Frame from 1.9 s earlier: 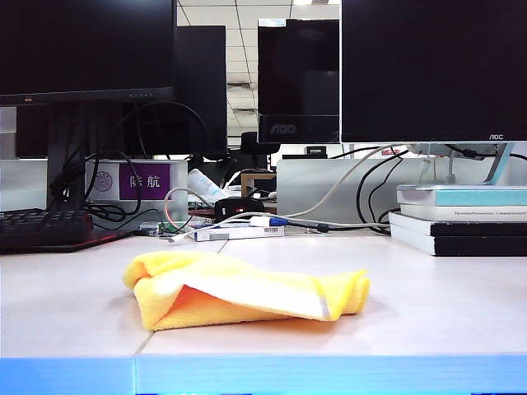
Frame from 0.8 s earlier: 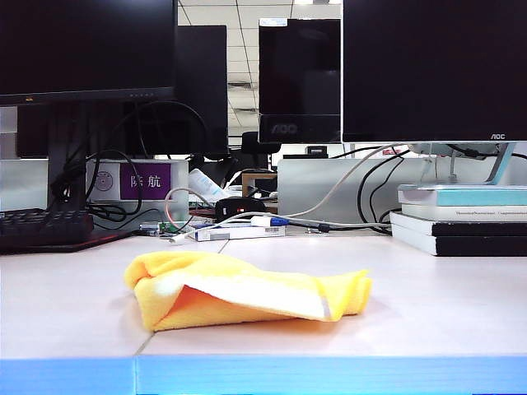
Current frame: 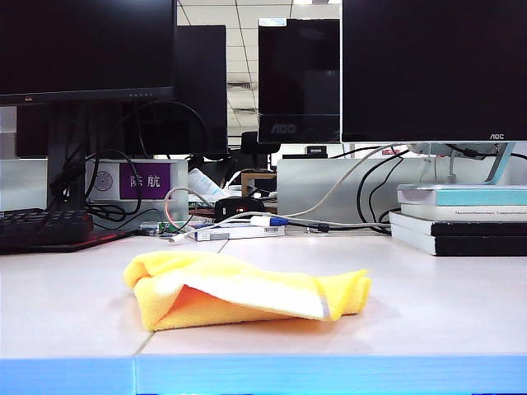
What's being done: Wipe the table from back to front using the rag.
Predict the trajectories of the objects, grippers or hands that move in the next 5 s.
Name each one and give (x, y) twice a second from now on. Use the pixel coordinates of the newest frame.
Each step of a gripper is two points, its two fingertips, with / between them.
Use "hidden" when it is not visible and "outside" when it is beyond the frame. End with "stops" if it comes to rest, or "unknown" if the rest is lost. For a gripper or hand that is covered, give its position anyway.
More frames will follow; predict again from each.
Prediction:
yellow rag: (243, 292) (243, 292) (243, 292) (243, 292) (248, 298) (255, 302) (253, 307) (247, 298) (264, 278) (295, 257) (287, 249)
robot's right gripper: outside (296, 41)/(298, 41) (244, 131)/(257, 137) (202, 230)/(230, 233) (208, 293)/(236, 287) (238, 316)/(240, 315) (227, 327)/(230, 326) (220, 302)/(223, 301) (238, 281)/(241, 280) (273, 258)/(275, 258) (273, 251)/(275, 251)

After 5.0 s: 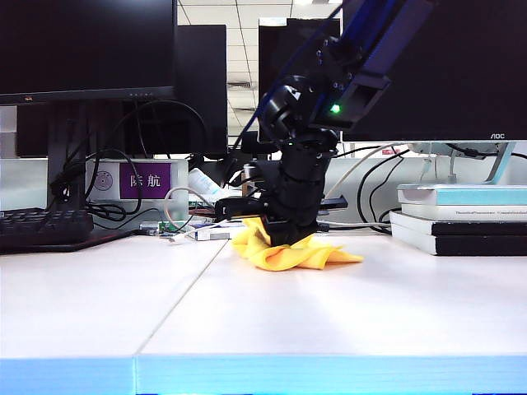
yellow rag: (287, 249) (289, 244) (284, 239) (281, 233) (279, 231) (279, 224) (280, 206) (266, 197) (249, 190) (244, 192) (266, 181)
robot's right gripper: (273, 251)/(275, 251) (279, 244)/(281, 244) (269, 243)/(271, 242) (268, 238)/(270, 238) (270, 236)/(272, 236) (252, 211)/(279, 209) (244, 150)/(271, 153) (213, 120)/(248, 139) (214, 113)/(217, 115) (229, 113)/(241, 119) (233, 94)/(262, 104)

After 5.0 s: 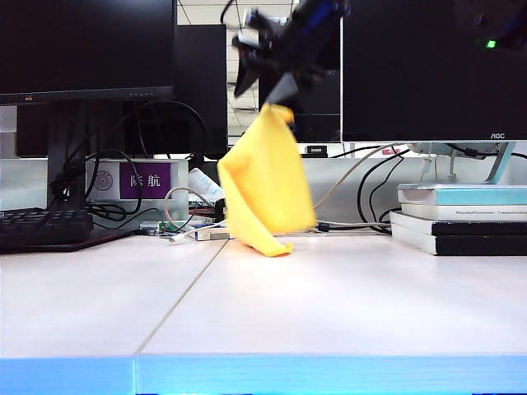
yellow rag: (266, 181) (268, 165) (256, 162) (253, 164) (248, 185) (229, 182) (211, 155) (216, 156) (225, 157) (227, 215) (228, 235)
robot's left gripper: outside outside (194, 75)/(210, 65) (227, 108)/(243, 103) (240, 128)/(242, 128) (227, 119)/(261, 109) (213, 60)/(249, 37) (224, 68)/(252, 49) (228, 65)/(250, 53) (231, 62)/(251, 52) (230, 49)/(232, 48)
robot's right gripper: (233, 93)/(262, 103) (238, 62)/(257, 69) (240, 61)/(241, 61) (235, 64)/(236, 64) (230, 30)/(241, 37) (236, 17)/(247, 24) (249, 28)/(260, 33) (268, 47)/(277, 49) (250, 61)/(270, 67) (243, 77)/(257, 82) (264, 82)/(265, 82)

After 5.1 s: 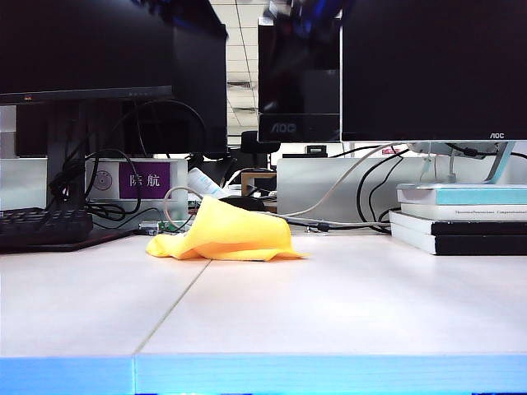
robot's left gripper: (228, 33)/(229, 32) outside outside outside outside outside outside outside outside stops
robot's right gripper: (266, 65)/(267, 65) outside outside outside outside outside outside outside outside outside outside

